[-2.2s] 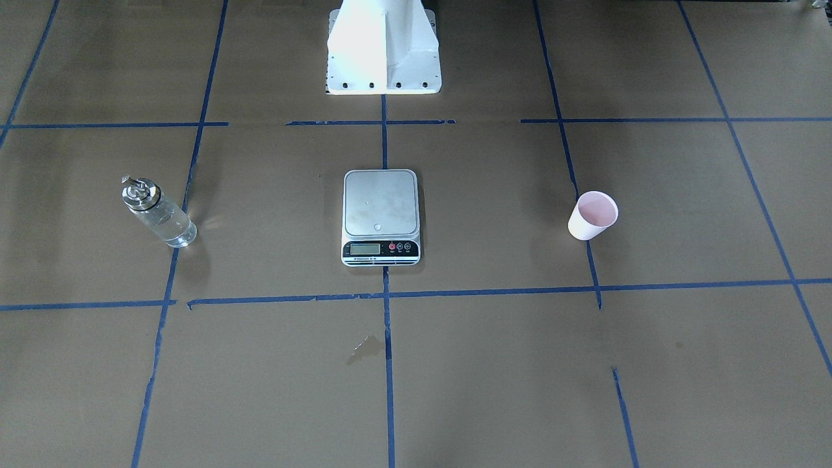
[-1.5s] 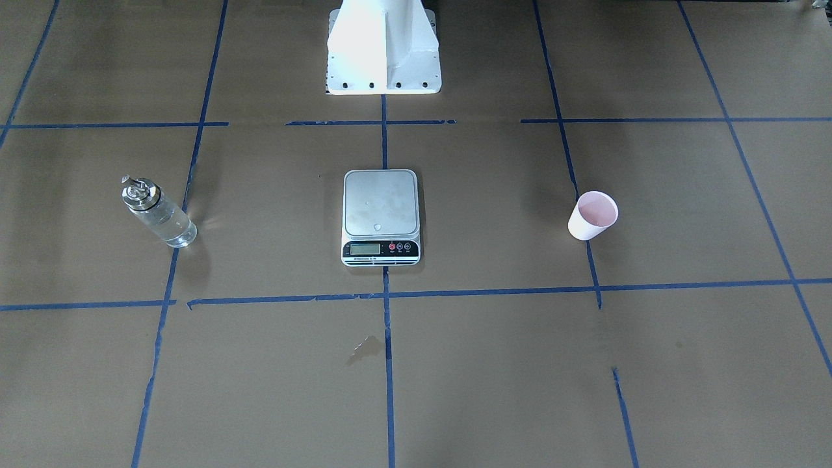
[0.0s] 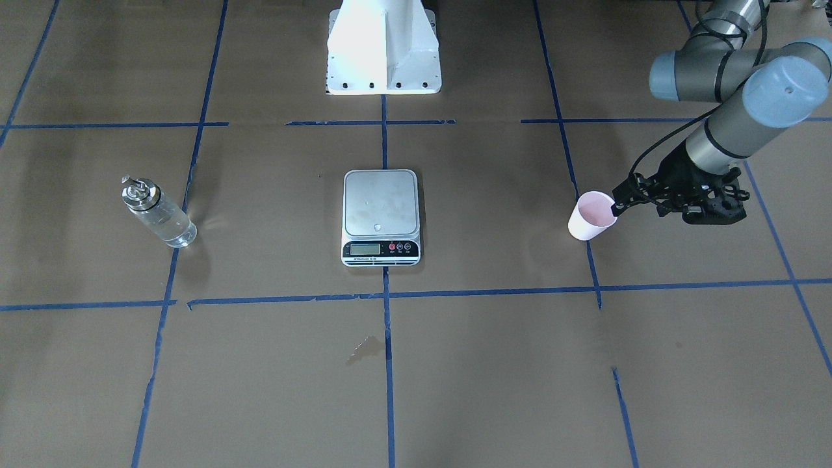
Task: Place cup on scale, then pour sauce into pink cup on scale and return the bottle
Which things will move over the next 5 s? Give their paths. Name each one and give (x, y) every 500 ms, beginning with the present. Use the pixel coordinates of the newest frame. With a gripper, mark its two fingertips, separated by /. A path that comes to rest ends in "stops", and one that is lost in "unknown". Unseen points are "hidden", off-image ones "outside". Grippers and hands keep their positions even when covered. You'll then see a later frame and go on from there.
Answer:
pink cup: (593, 216) (593, 216) (584, 214) (574, 212) (564, 211) (490, 200) (429, 194) (382, 191) stops
robot's left gripper: (657, 212)/(615, 211) (641, 220)/(603, 221) (636, 217)/(598, 217) (624, 218)/(600, 218) (590, 211)/(589, 211) (467, 193)/(465, 193) (412, 193)/(410, 194) (402, 187)/(399, 187) (411, 165)/(374, 164) (518, 188)/(477, 181) (698, 205)/(652, 193)
robot's right gripper: outside outside outside outside outside (23, 225)/outside (62, 208)/(20, 225) (80, 178)/(42, 195) (110, 148)/(74, 164) (156, 145)/(117, 161) (203, 178)/(159, 188)

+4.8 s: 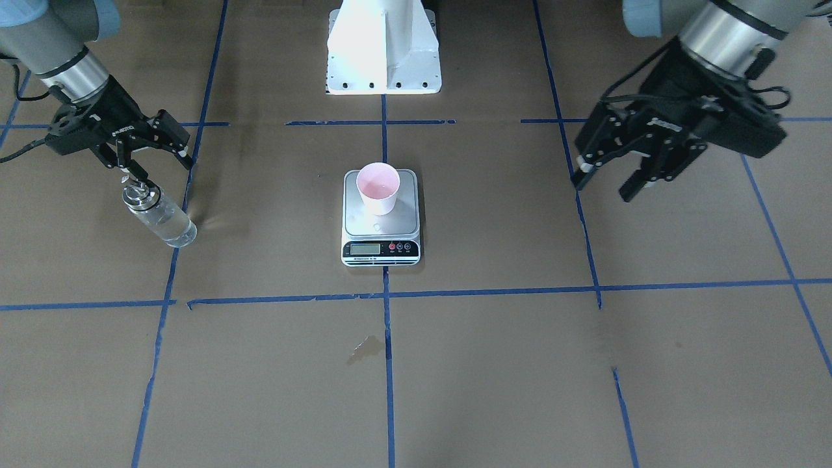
robot's left gripper: (616, 197)/(573, 186) (739, 209)/(690, 196) (751, 213)/(702, 200) (756, 214)/(706, 200) (760, 214)/(709, 201) (762, 213)/(710, 200) (764, 211)/(710, 198) stops
robot's right gripper: (189, 165)/(147, 177) (197, 187)/(151, 195) (193, 188)/(145, 194) (182, 196)/(133, 199) (184, 198)/(137, 201) (185, 199)/(137, 203) (194, 202)/(145, 206) (185, 209)/(136, 212) (184, 222)/(134, 224) (183, 227)/(134, 229) (181, 233)/(145, 235)

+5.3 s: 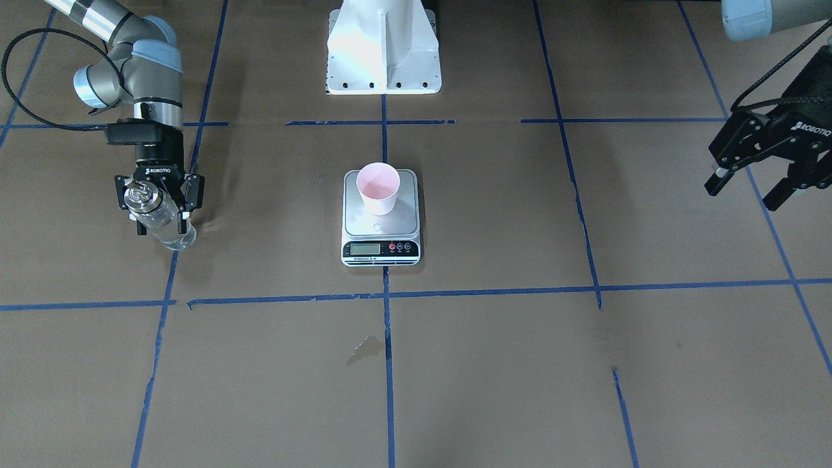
clear bottle with metal spout: (161, 216) (187, 213) (213, 211) (225, 210) (231, 207) (236, 203) (245, 205) (254, 207) (260, 207) (264, 204) (270, 200)
robot's right gripper: (182, 234)/(146, 235) (211, 232)/(174, 236) (237, 227)/(200, 233) (252, 225)/(215, 232) (253, 224)/(216, 231) (259, 219)/(222, 227) (265, 221)/(227, 229) (269, 226)/(232, 230) (281, 225)/(248, 224) (275, 223)/(249, 219) (279, 221)/(259, 214)

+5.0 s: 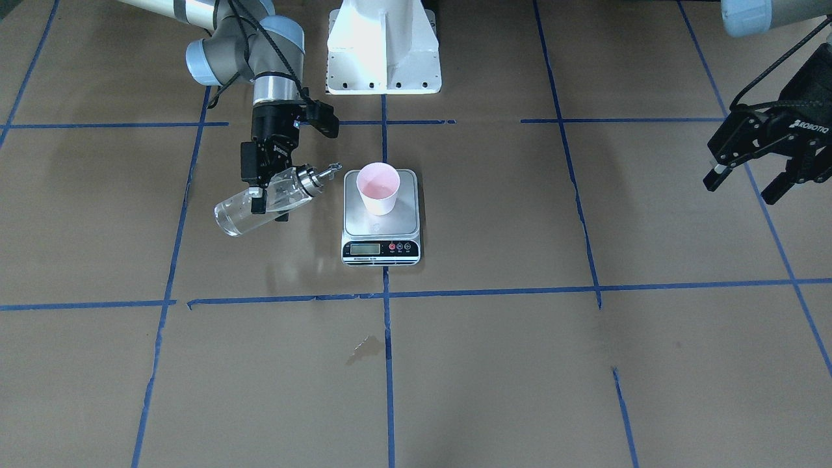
clear bottle with metal spout: (270, 200) (286, 197) (300, 194) (298, 192) (296, 190) (294, 189) (293, 189) (293, 186) (290, 182) (279, 179) (253, 177)
robot's right gripper: (281, 220)/(261, 214) (299, 216)/(283, 207) (306, 213)/(295, 204) (304, 212)/(297, 201) (297, 211)/(297, 200) (293, 210)/(295, 199) (292, 210)/(294, 199) (294, 208)/(294, 197) (296, 203)/(286, 192) (297, 200)/(278, 192) (304, 190)/(271, 189)

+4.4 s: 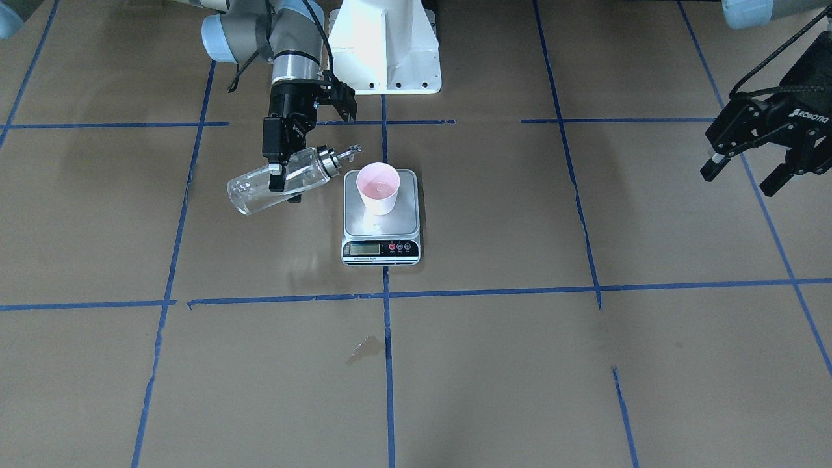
clear bottle with metal spout: (286, 179) (261, 178) (236, 176) (210, 174) (199, 180) (188, 186) (177, 192) (179, 194) (181, 195) stops
robot's left gripper: (763, 190)/(708, 177) (766, 186)/(710, 172) (770, 183)/(713, 169) (775, 182)/(718, 168) (776, 180)/(719, 166) (776, 179)/(719, 165) stops
robot's right gripper: (294, 201)/(278, 192) (306, 193)/(277, 188) (281, 187)/(243, 191) (235, 193)/(198, 198) (206, 207)/(170, 211) (196, 216)/(160, 218) (198, 211)/(162, 214) (200, 212)/(165, 215) (201, 212)/(166, 216) (208, 207)/(158, 212) (207, 204)/(157, 209)

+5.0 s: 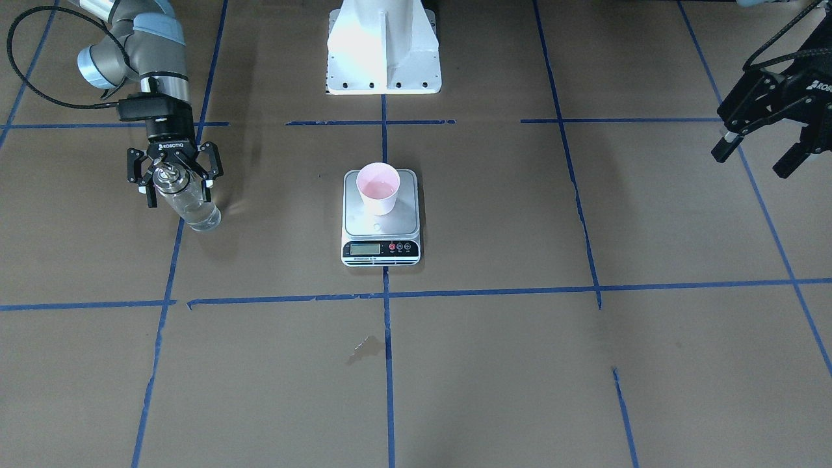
robot's left gripper: (776, 173)/(719, 159) (778, 173)/(721, 159) (779, 173)/(721, 159) (779, 174)/(721, 160) (778, 174)/(721, 161) (778, 175)/(721, 162) (778, 177)/(721, 165) (776, 186)/(721, 176) (777, 197)/(725, 189) (813, 205)/(756, 192) outside
robot's right gripper: (206, 203)/(157, 208) (210, 191)/(161, 197) (217, 178)/(170, 185) (211, 165)/(165, 173) (183, 161)/(136, 169) (155, 179)/(107, 185) (116, 203)/(66, 208) (49, 237)/outside outside outside outside

